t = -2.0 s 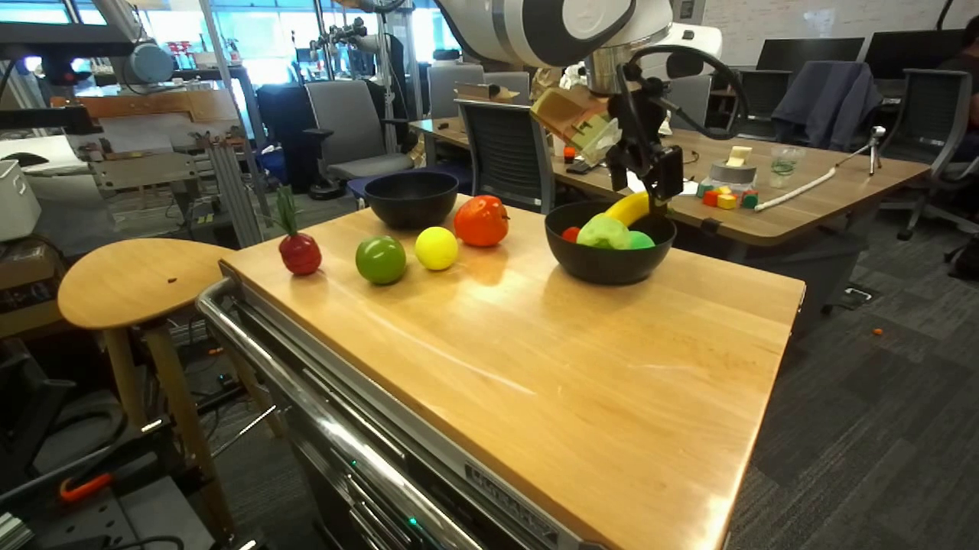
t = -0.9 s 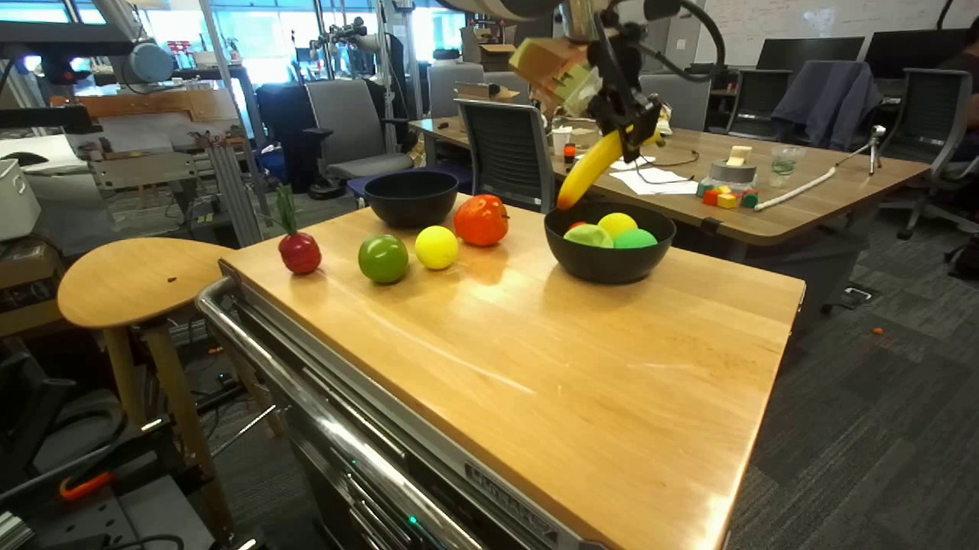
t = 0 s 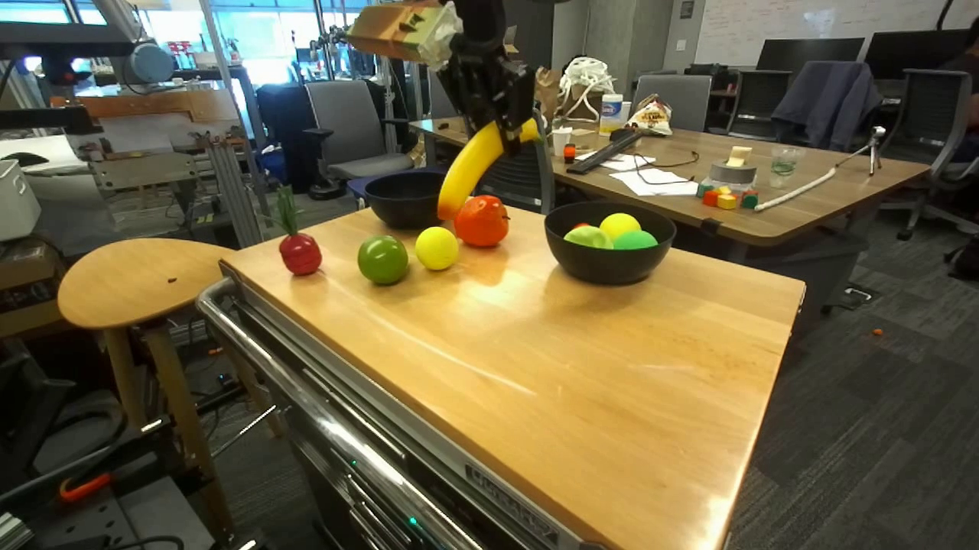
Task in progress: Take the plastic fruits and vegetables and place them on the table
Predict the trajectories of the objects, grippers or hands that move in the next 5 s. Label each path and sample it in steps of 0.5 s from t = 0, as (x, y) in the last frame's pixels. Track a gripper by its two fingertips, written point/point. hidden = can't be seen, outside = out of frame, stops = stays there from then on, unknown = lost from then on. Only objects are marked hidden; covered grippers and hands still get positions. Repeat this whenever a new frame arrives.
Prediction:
yellow plastic banana: (476, 162) (458, 238) (451, 283) (460, 295) (467, 304) stops
pale green plastic cabbage: (589, 246) (589, 246) (589, 246) (589, 246) (589, 246) (589, 246) (589, 246) (590, 246) (608, 249) (621, 248) (639, 249)
green ball: (635, 249) (635, 249) (635, 249) (635, 249) (635, 249) (635, 249) (635, 249) (636, 249) (644, 244) (643, 237) (645, 232)
red toy strawberry: (583, 237) (583, 237) (583, 237) (583, 237) (583, 237) (583, 237) (583, 237) (583, 237) (584, 241) (589, 243) (601, 246)
black bowl: (610, 243) (610, 243) (610, 243) (610, 243) (610, 243) (610, 243) (610, 243) (611, 243) (617, 242) (620, 239) (630, 238)
gripper: (514, 153)/(492, 146) (500, 228)/(476, 224) (491, 260)/(465, 255) (514, 205)/(470, 187) (555, 142)/(518, 115) (559, 168)/(530, 141) (581, 226)/(569, 211) (598, 243)/(585, 226) (608, 235)/(608, 235) (622, 240)/(618, 234) (645, 257)/(625, 232)

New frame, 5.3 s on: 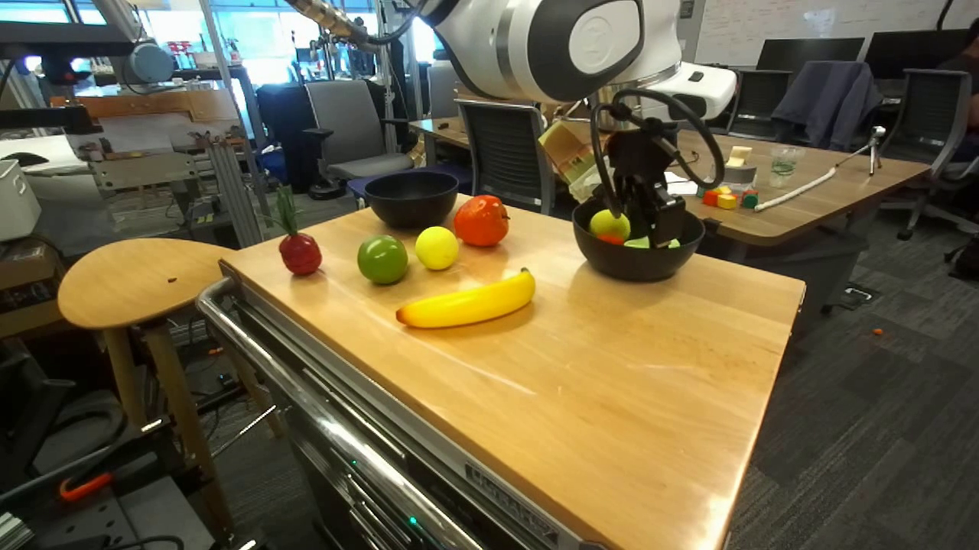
pale green plastic cabbage: (652, 251) (646, 244) (624, 214) (571, 158) (561, 210) (551, 261) (543, 299) stops
green ball: (647, 229) (635, 231) (645, 240) (649, 244) stops
gripper: (660, 258)/(642, 238) (663, 255)/(657, 249) (637, 205)/(633, 202) (582, 146)/(579, 143) (575, 208)/(572, 203) (567, 285)/(563, 274) (594, 186)/(576, 155) (623, 121)/(597, 90) (648, 197)/(637, 183) (654, 228)/(646, 218) (658, 241)/(635, 215)

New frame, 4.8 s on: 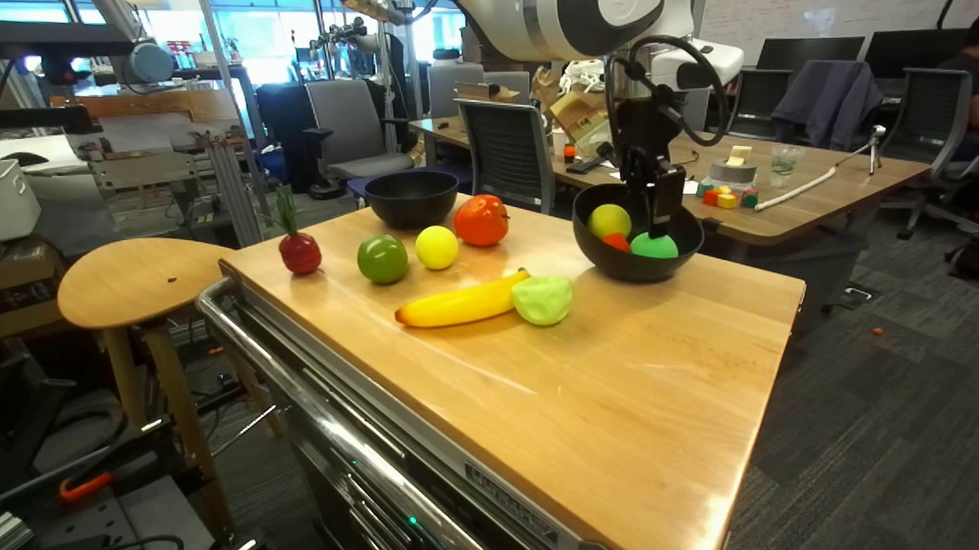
green ball: (653, 251) (653, 246) (666, 250) (673, 246) (673, 247) (673, 247) (673, 247) (674, 247) (675, 239) (644, 199) (564, 180)
yellow ball: (610, 223) (614, 231) (625, 234) stops
red toy strawberry: (615, 247) (618, 250) (627, 253) (632, 255) stops
gripper: (659, 236)/(640, 216) (656, 245)/(632, 220) (662, 253)/(650, 243) (653, 226)/(651, 225) (641, 150)/(638, 148) (658, 200)/(639, 183) (666, 242)/(648, 209) (683, 255)/(671, 226) (686, 254)/(678, 234) (673, 205)/(664, 186) (564, 173)/(553, 154)

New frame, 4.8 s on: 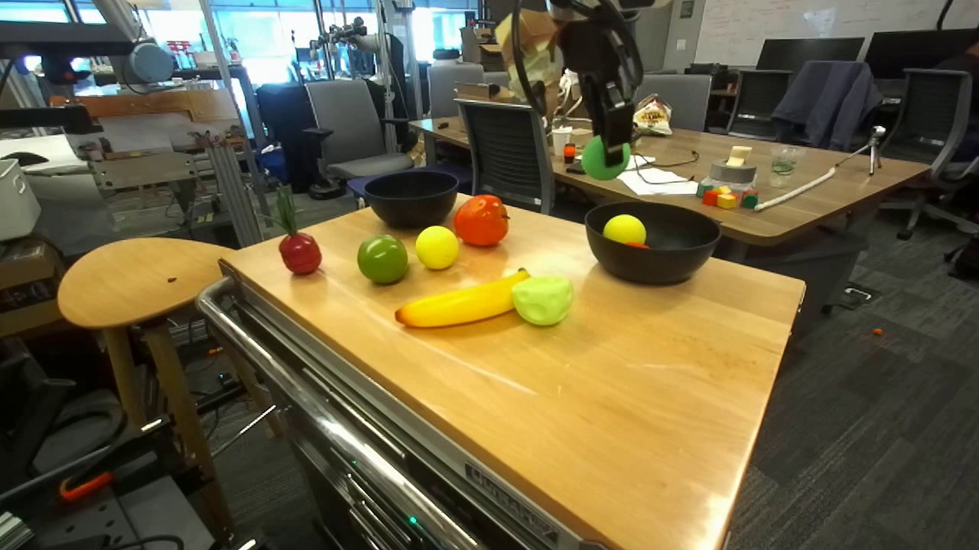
green ball: (606, 157) (508, 214) (492, 253) (476, 270) (486, 267) (497, 263) stops
black bowl: (653, 243) (653, 243) (653, 243) (653, 243) (653, 243) (653, 243) (652, 243) (643, 246) (636, 247) stops
gripper: (618, 164)/(608, 145) (515, 222)/(505, 203) (510, 251)/(492, 227) (574, 143)/(541, 115) (648, 186)/(625, 166) (676, 234)/(643, 202) (672, 251)/(642, 221) (652, 263)/(626, 235) (617, 239)/(599, 210) (617, 230)/(609, 205) (633, 243)/(624, 216)

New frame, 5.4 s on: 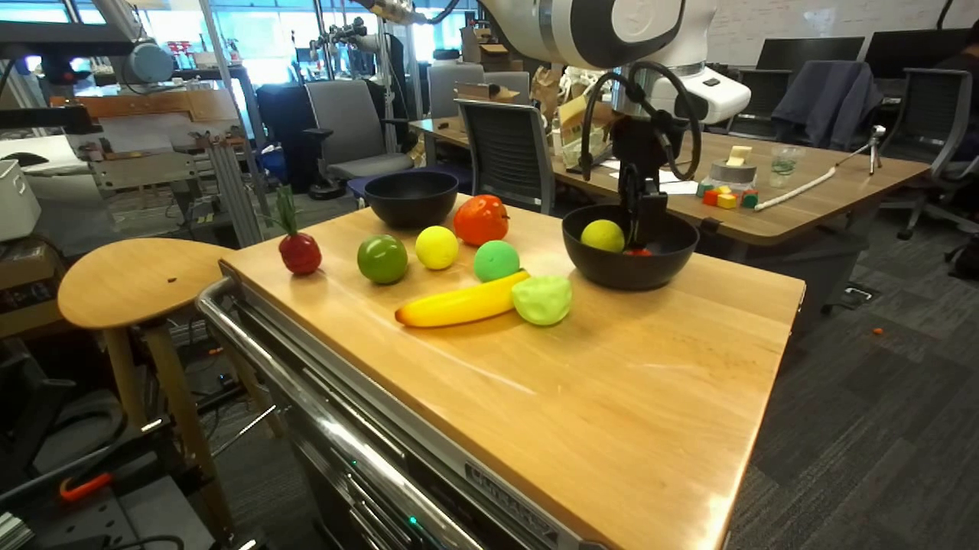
yellow ball: (603, 240) (598, 240) (600, 238) (600, 238) (600, 234) (655, 160) (670, 182) (638, 280) (632, 290) (627, 299) (626, 301)
gripper: (637, 256)/(629, 232) (622, 253)/(615, 230) (611, 250)/(605, 226) (609, 250)/(605, 231) (609, 242)/(606, 226) (677, 155)/(660, 144) (692, 189)/(675, 170) (650, 294)/(642, 268) (646, 304)/(629, 269) (663, 212)/(631, 172) (627, 207)/(604, 175)

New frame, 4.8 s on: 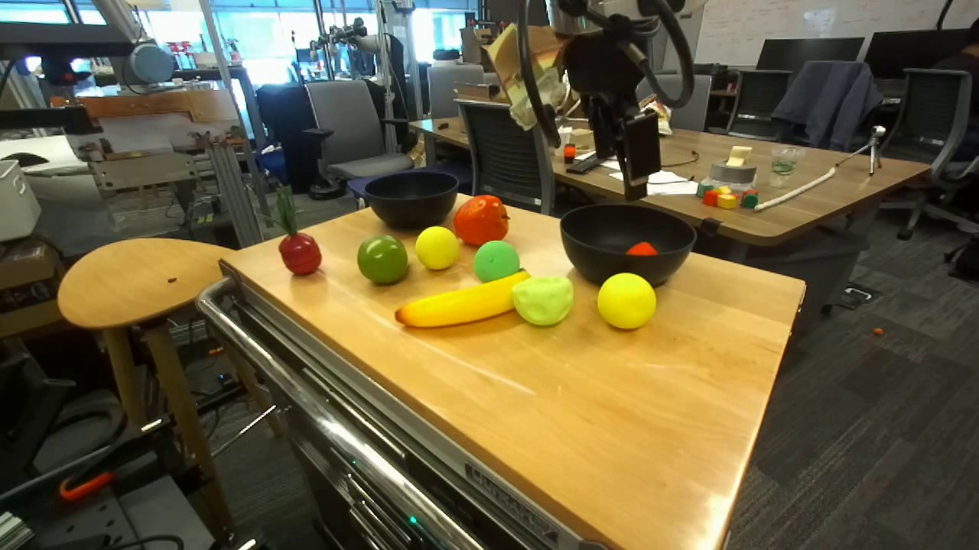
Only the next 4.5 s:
red toy strawberry: (641, 255) (641, 255) (640, 255) (638, 255) (620, 241) (595, 185) (610, 219) (614, 347) (587, 398) (570, 419)
gripper: (637, 196)/(609, 157) (635, 230)/(614, 201) (654, 257)/(629, 229) (660, 272)/(640, 255) (646, 266)/(628, 247) (601, 198)/(587, 173) (633, 210)/(603, 179) (656, 391)/(616, 344) (605, 430)/(580, 387) (609, 416)/(579, 370)

